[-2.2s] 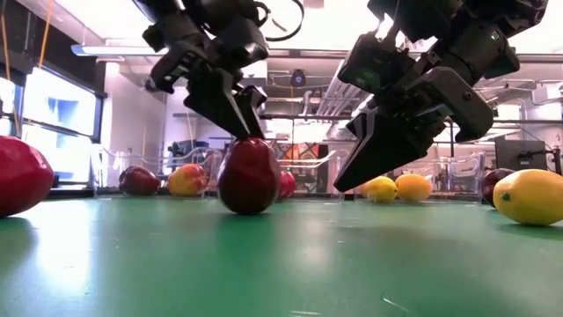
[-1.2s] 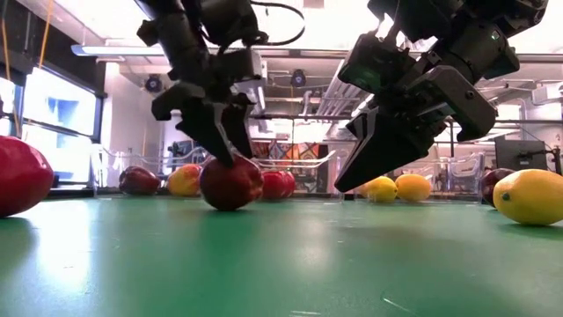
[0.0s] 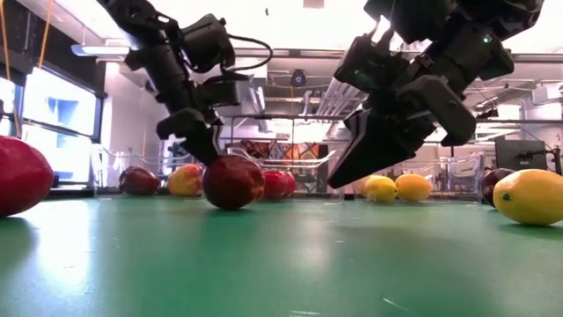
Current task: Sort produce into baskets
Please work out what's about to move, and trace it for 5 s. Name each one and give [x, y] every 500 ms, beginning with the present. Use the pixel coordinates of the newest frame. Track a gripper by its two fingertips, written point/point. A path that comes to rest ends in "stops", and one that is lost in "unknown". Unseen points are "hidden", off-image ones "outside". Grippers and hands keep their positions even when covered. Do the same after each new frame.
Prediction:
dark red apple: [233, 181] [228, 181] [223, 181] [217, 180] [207, 180] [203, 180] [208, 180] [208, 180] [210, 180] [205, 180] [201, 180]
robot's left gripper: [224, 174]/[224, 174] [217, 182]/[217, 182] [229, 142]/[229, 143] [227, 173]/[227, 173] [227, 145]/[227, 145] [201, 150]/[200, 150] [180, 158]/[179, 158] [182, 171]/[180, 172] [180, 164]/[180, 164] [204, 149]/[204, 149] [204, 167]/[204, 167]
robot's right gripper: [331, 185]/[331, 185] [307, 167]/[307, 167] [266, 202]/[266, 202] [250, 206]/[250, 206] [260, 202]/[260, 202] [247, 197]/[247, 197] [251, 200]/[252, 200] [256, 186]/[266, 187] [260, 192]/[265, 194] [237, 177]/[237, 178] [218, 189]/[218, 189]

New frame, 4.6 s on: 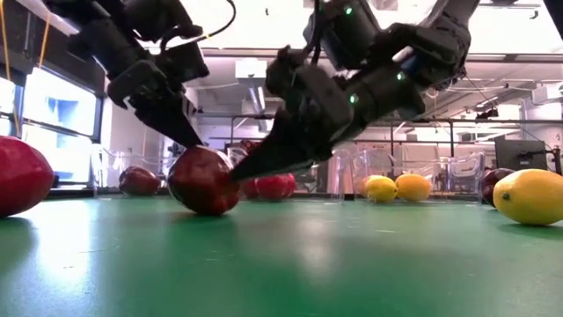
dark red apple: [204, 180] [200, 180] [197, 167] [198, 161] [206, 171] [208, 174] [201, 176] stops
robot's left gripper: [203, 152]/[203, 152] [202, 169]/[202, 169] [193, 178]/[193, 178] [193, 179]/[193, 179] [196, 200]/[195, 200] [185, 197]/[178, 203] [184, 155]/[175, 157] [181, 140]/[169, 138] [188, 136]/[177, 125] [205, 146]/[191, 140] [213, 162]/[196, 159]
robot's right gripper: [234, 177]/[234, 177] [216, 187]/[216, 187] [214, 148]/[214, 148] [216, 127]/[216, 127] [222, 138]/[222, 138] [224, 141]/[224, 141] [224, 138]/[224, 138] [224, 133]/[225, 133] [247, 144]/[247, 144] [261, 154]/[261, 154] [266, 156]/[266, 156]

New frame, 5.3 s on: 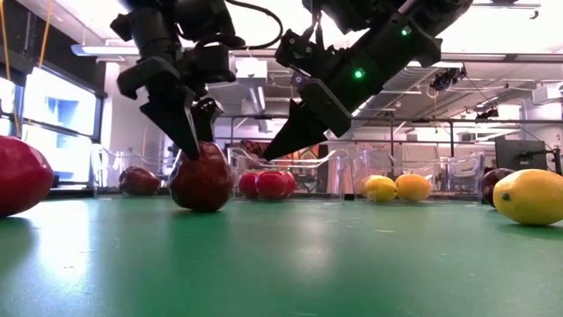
dark red apple: [201, 176] [197, 168] [179, 135] [170, 126] [177, 139] [180, 161] [174, 176] [170, 177] [172, 178] [180, 180] [180, 180]
robot's left gripper: [212, 163]/[195, 160] [206, 161]/[189, 159] [187, 119]/[182, 118] [168, 115]/[171, 117] [177, 130]/[183, 128] [177, 148]/[184, 147] [173, 166]/[179, 167] [172, 162]/[178, 167] [180, 158]/[185, 162] [186, 129]/[191, 130] [217, 86]/[218, 86]
robot's right gripper: [266, 156]/[266, 156] [271, 162]/[271, 162] [276, 166]/[276, 166] [276, 166]/[276, 166] [276, 166]/[276, 166] [273, 164]/[273, 164] [273, 165]/[273, 165] [271, 163]/[271, 163] [269, 162]/[269, 162] [273, 165]/[273, 165] [276, 170]/[276, 170]

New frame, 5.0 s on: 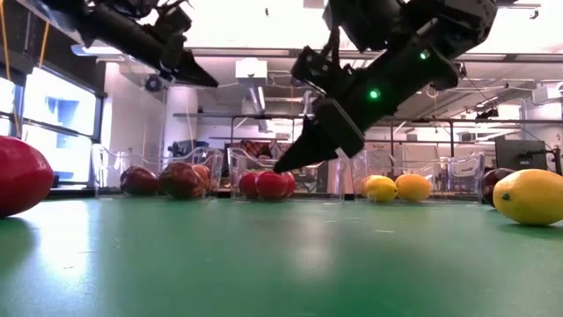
yellow lemon: [532, 197] [532, 197] [532, 197] [532, 197] [532, 197] [531, 194] [463, 151] [416, 136] [412, 155] [409, 174] [409, 185]
robot's left gripper: [217, 86]/[218, 86] [216, 77]/[216, 77] [212, 81]/[212, 81] [214, 91]/[214, 91] [218, 97]/[218, 97] stops
robot's right gripper: [276, 170]/[276, 170] [345, 127]/[345, 127] [483, 120]/[468, 126] [540, 143]/[497, 147] outside/[501, 183] [561, 213]/[502, 200] [489, 157]/[459, 155] [376, 124]/[375, 122] [390, 151]/[393, 147] [403, 177]/[404, 172] [404, 190]/[406, 186]

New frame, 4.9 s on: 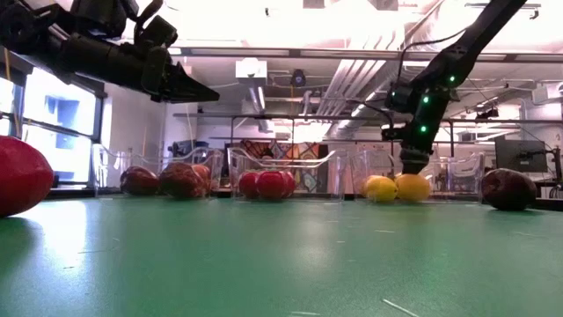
robot's left gripper: [218, 96]/[218, 96] [218, 97]/[218, 96] [218, 97]/[218, 96] [218, 97]/[218, 96] [211, 99]/[211, 99] [53, 92]/[53, 92] outside outside outside outside [31, 171]/[31, 171]
robot's right gripper: [403, 186]/[405, 181] [400, 190]/[403, 184] [403, 183]/[406, 173] [401, 127]/[409, 125] [390, 121]/[390, 121] [387, 110]/[387, 110] stops

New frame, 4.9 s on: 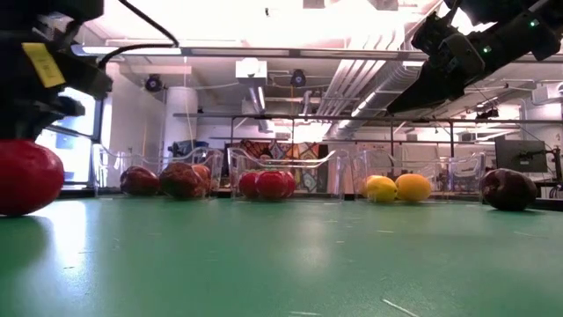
red tomato: [21, 177] [10, 176] [5, 176] [3, 178] [2, 178] hidden hidden hidden hidden hidden hidden
robot's left gripper: [5, 177]/[5, 177] [86, 152]/[86, 152] [60, 144]/[46, 139] [28, 131]/outside [13, 140]/outside outside outside outside outside outside outside

